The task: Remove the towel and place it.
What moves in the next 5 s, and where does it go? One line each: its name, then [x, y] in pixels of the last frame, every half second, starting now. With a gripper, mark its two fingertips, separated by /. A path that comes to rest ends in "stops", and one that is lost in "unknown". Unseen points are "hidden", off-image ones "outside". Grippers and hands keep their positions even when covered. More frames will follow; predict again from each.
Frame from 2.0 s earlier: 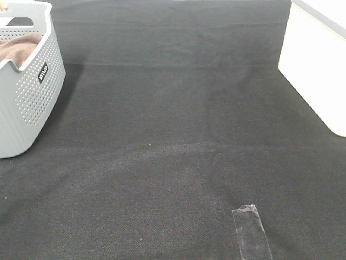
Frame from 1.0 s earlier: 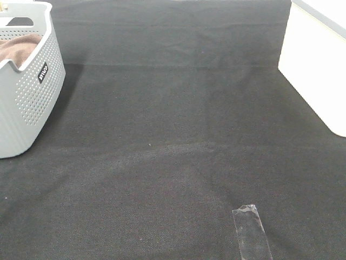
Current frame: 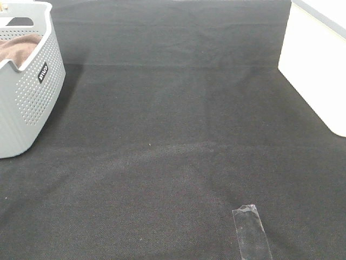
brown towel: [16, 53] [16, 53] [16, 53] [16, 53] [16, 53] [16, 53] [16, 53] [16, 53] [15, 44] [16, 34] [55, 35]

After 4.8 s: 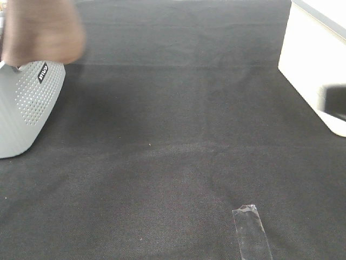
brown towel: [42, 32] [75, 39] [98, 43] [103, 43] [106, 41] [114, 45] [121, 48] [137, 48] [167, 52] [178, 51] [169, 45]
right gripper: [322, 99]/[344, 81] [233, 66]/[249, 44] [165, 55]/[179, 29] [146, 67]/[162, 39] [144, 72]/[164, 43] [144, 71]/[156, 56] [155, 66]/[157, 62] [163, 66]/[165, 62] outside outside outside

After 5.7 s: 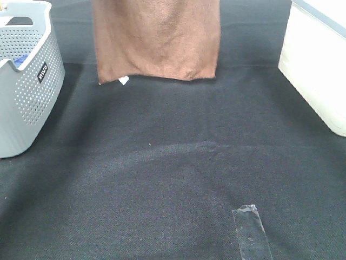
brown towel: [157, 37] [166, 40] [175, 42] [183, 45] [182, 45] [181, 48] [176, 84] [174, 122] [179, 166] [181, 189] [178, 188]

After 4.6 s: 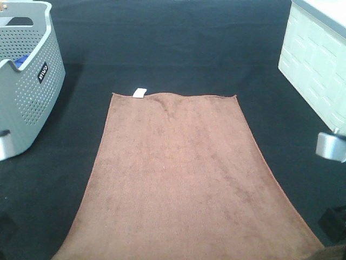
left gripper: outside outside outside outside outside [92, 144]/[48, 134] [104, 101]/[67, 98] [124, 100]/[92, 98] [125, 105]/[97, 105] [129, 108]/[106, 110] [137, 110]/[121, 110]
right gripper: outside outside outside outside outside [295, 130]/[341, 136] [284, 100]/[323, 105] [255, 98]/[285, 102] [237, 100]/[264, 105] [226, 102]/[249, 105] [217, 102]/[232, 102]

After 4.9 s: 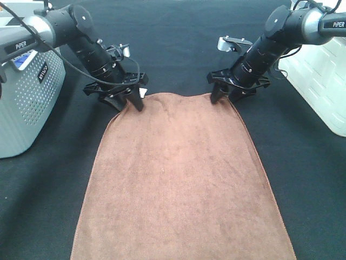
brown towel: [180, 186] [180, 186] [179, 178] [177, 170] [177, 168] [177, 165] [177, 169] [176, 173] stops
left gripper: [141, 110]/[121, 110] [126, 110]/[121, 110] [124, 86]/[121, 86] [124, 62]/[122, 62] [127, 56]/[124, 57] [130, 52]/[126, 52] [132, 57]/[126, 58] [135, 61]/[125, 63] [135, 66]/[124, 67] [115, 21]/[81, 17] outside
right gripper: [214, 102]/[232, 102] [225, 103]/[231, 103] [225, 80]/[228, 80] [223, 57]/[226, 57] [224, 53]/[227, 54] [224, 51]/[227, 51] [222, 54]/[228, 55] [220, 57]/[228, 59] [220, 59]/[229, 60] [233, 12]/[264, 13] outside

